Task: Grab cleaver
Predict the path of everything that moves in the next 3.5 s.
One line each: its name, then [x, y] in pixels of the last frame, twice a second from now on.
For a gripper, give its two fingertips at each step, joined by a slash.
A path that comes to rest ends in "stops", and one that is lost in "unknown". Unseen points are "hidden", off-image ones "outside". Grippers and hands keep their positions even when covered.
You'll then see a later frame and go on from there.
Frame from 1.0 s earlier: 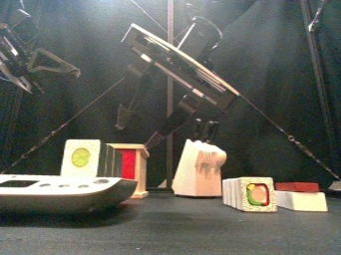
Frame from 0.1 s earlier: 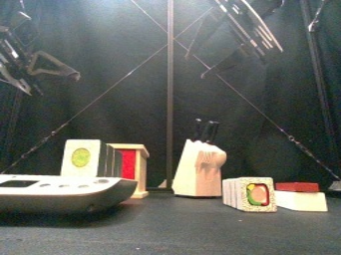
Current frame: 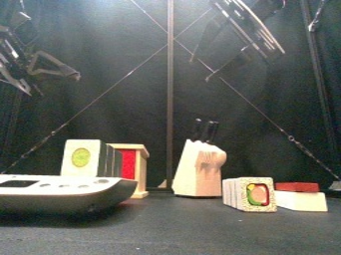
right gripper: [191, 61]/[207, 80] [201, 59]/[217, 74] [209, 68]/[224, 79] [199, 85]/[213, 93] [191, 103]/[204, 107] [190, 120]/[203, 125] [189, 126]/[201, 131] [192, 128]/[199, 131]

